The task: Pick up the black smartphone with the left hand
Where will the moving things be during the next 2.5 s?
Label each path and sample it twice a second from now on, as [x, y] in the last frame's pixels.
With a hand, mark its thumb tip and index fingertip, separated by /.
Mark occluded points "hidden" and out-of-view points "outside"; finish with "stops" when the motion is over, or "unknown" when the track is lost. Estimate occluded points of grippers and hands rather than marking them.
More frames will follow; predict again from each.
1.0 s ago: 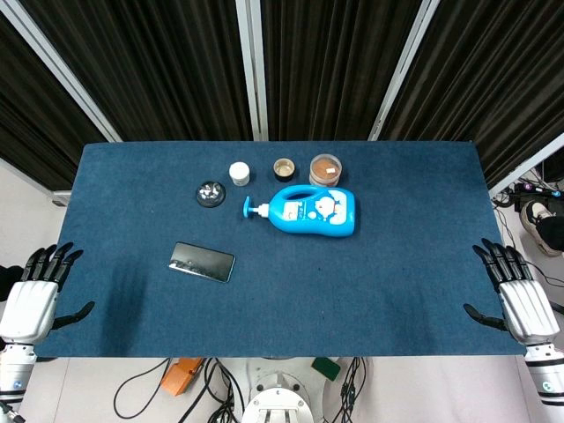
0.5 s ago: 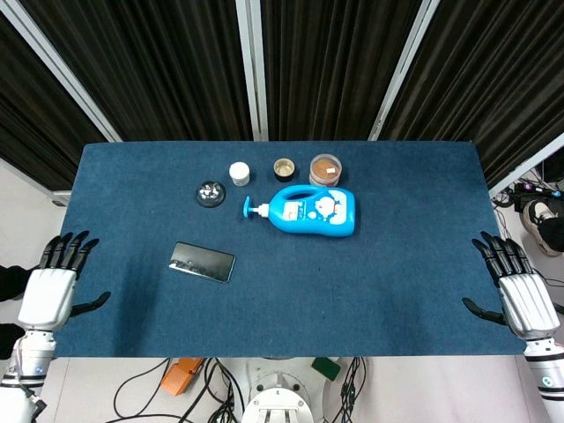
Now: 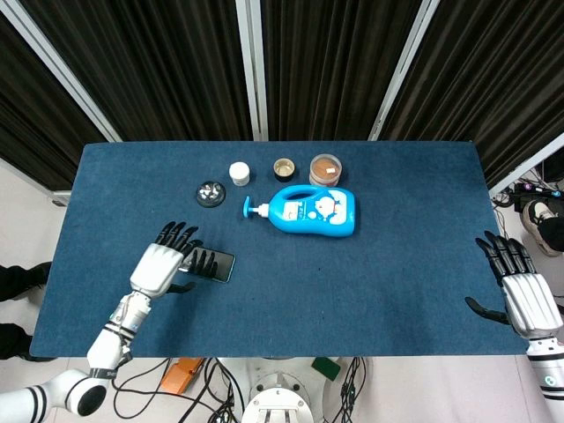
left robot hand: [194, 285]/[202, 241] [204, 281]/[213, 244] [204, 282]/[211, 246] [205, 279]/[211, 244] [204, 277]/[211, 247] [204, 271]/[216, 249]

